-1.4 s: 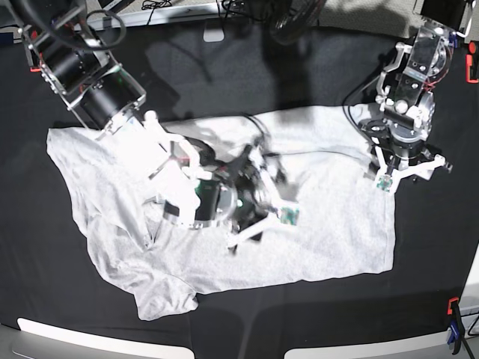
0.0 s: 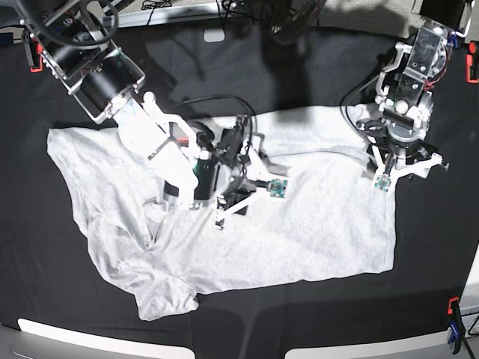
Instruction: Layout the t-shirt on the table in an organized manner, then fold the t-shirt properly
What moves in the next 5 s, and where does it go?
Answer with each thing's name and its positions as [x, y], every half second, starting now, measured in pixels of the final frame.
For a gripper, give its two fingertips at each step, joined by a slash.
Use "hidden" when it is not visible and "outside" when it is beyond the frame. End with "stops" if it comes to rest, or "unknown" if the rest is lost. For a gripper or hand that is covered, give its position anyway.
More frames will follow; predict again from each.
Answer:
light grey t-shirt: [228, 204] [228, 204] [228, 204] [228, 204] [228, 204] [228, 204] [228, 204] [228, 205] [228, 206] [231, 204] [233, 195]
robot's left gripper: [415, 180]/[395, 171] [415, 180]/[395, 171] [415, 180]/[395, 171] [420, 190]/[401, 180] [412, 186]/[391, 176] [352, 123]/[336, 105] [377, 124]/[363, 107] [378, 119]/[377, 117] [379, 120]/[378, 118] [385, 119]/[385, 118] [393, 107]/[393, 106]
robot's right gripper: [264, 160]/[259, 187] [260, 163]/[254, 189] [251, 205]/[240, 228] [232, 256]/[215, 277] [144, 184]/[132, 208] [61, 128]/[55, 152] [69, 117]/[62, 141] [73, 121]/[66, 144] [77, 127]/[73, 144] [75, 137]/[75, 138] [64, 140]/[64, 141]

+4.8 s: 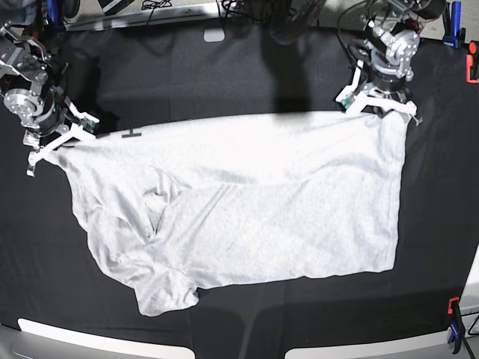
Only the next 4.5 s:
light grey t-shirt: [232, 203] [236, 183] [241, 162] [244, 141] [245, 130] stops
robot's left gripper: [391, 120]/[390, 119] [397, 97]/[397, 96] [407, 72]/[407, 72] [424, 73]/[423, 73] [425, 62]/[425, 62] [426, 47]/[414, 34] outside/[468, 59] [473, 178]/[454, 172] [449, 223]/[432, 219] [420, 223]/[404, 223]
robot's right gripper: [59, 145]/[59, 146] [77, 105]/[76, 106] [90, 64]/[90, 65] [84, 48]/[83, 49] [83, 30]/[83, 31] [88, 22]/[83, 40] [115, 23]/[109, 42] [129, 157]/[111, 172] [161, 248]/[143, 259] [147, 289]/[131, 289]

